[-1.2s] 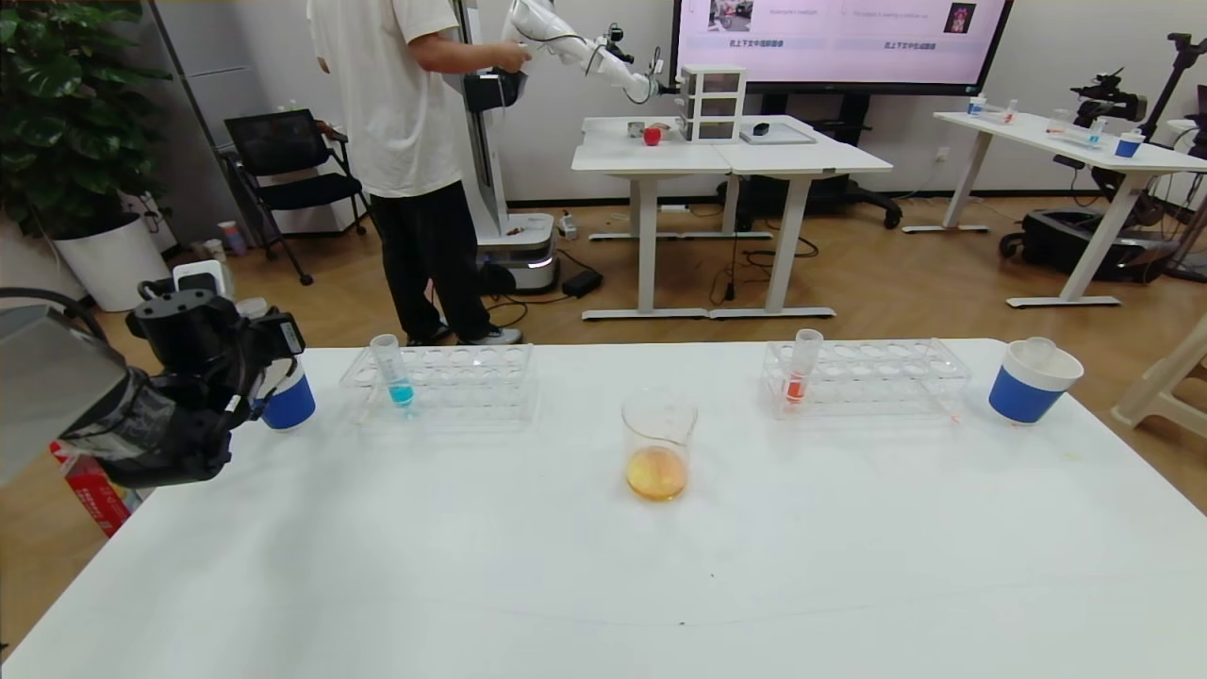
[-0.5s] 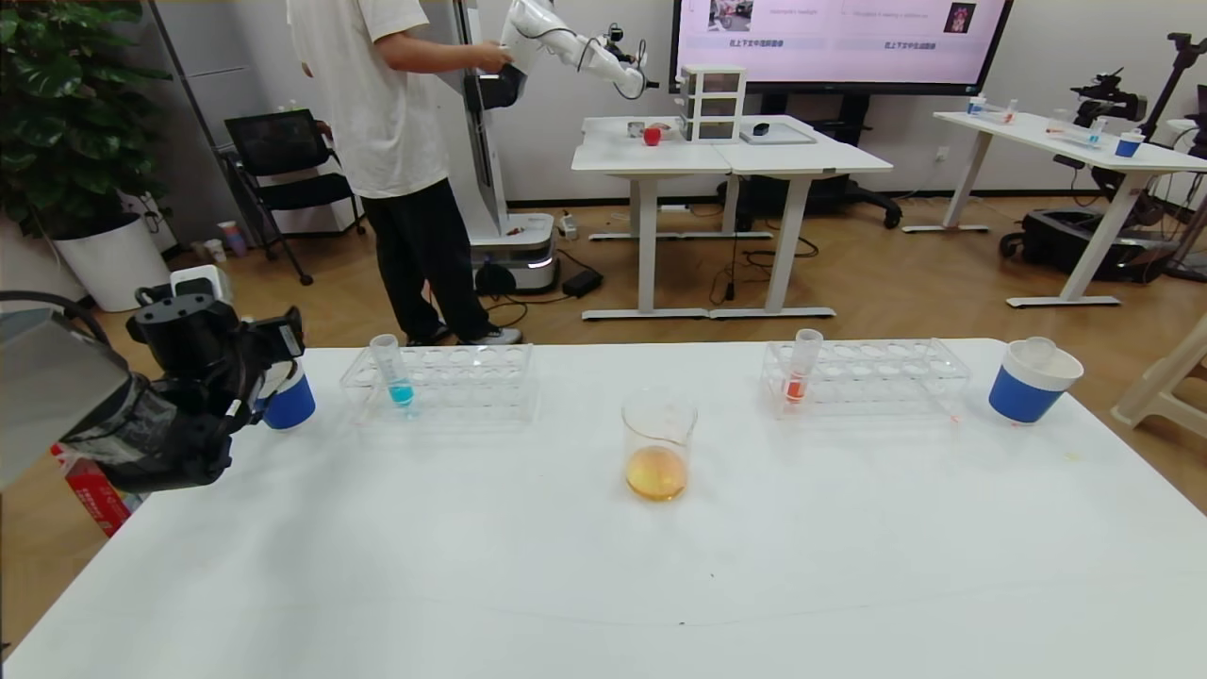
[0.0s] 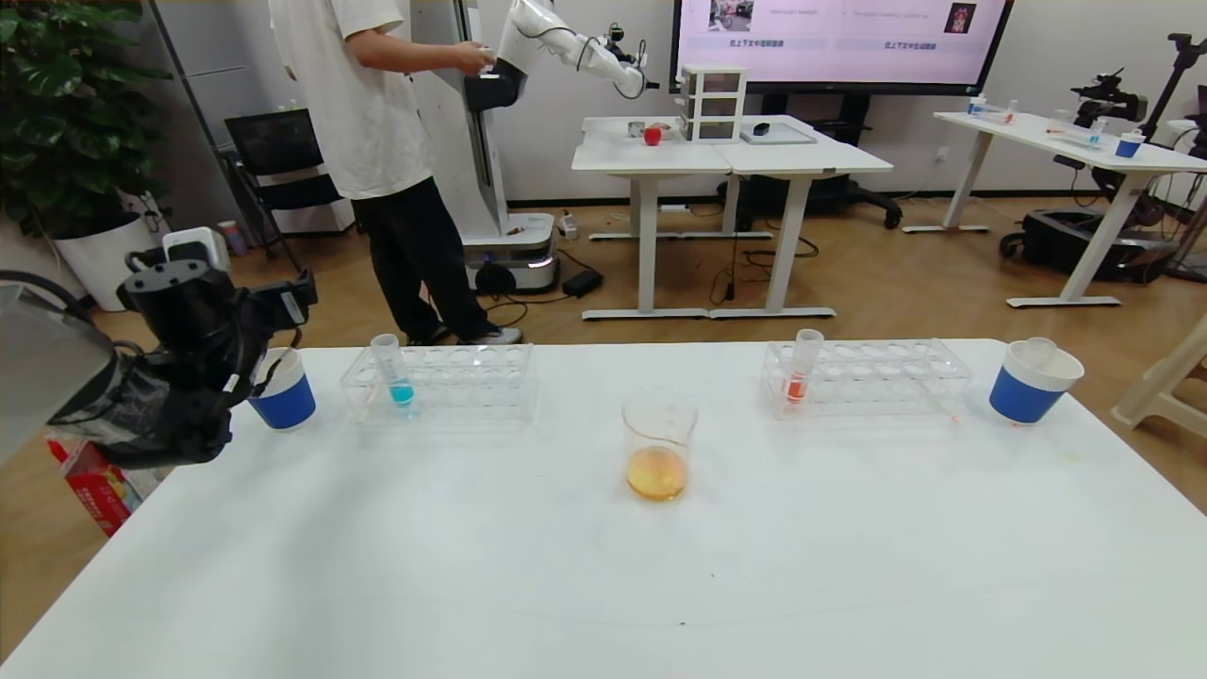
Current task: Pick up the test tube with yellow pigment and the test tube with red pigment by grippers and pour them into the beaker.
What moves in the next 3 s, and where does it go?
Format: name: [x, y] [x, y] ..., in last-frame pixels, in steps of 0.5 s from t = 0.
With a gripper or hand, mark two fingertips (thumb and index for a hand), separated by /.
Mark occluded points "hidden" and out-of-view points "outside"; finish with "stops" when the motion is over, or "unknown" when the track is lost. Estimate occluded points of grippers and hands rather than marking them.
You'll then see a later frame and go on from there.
human hand on the left: [485, 51]/[494, 60] [453, 53]/[462, 62] [403, 71]/[415, 80] [366, 74]/[378, 82] [364, 65]/[373, 75] [360, 61]/[369, 70] [354, 64]/[365, 73]
human hand on the right: outside [394, 64]/[402, 72] [351, 55]/[362, 57] [343, 54]/[355, 57] [357, 49]/[372, 57] [360, 51]/[375, 56] [380, 51]/[395, 47]
robot's left gripper: [225, 295]/[309, 276] [320, 236]/[404, 225] [268, 181]/[371, 175] outside/[100, 104] outside outside outside

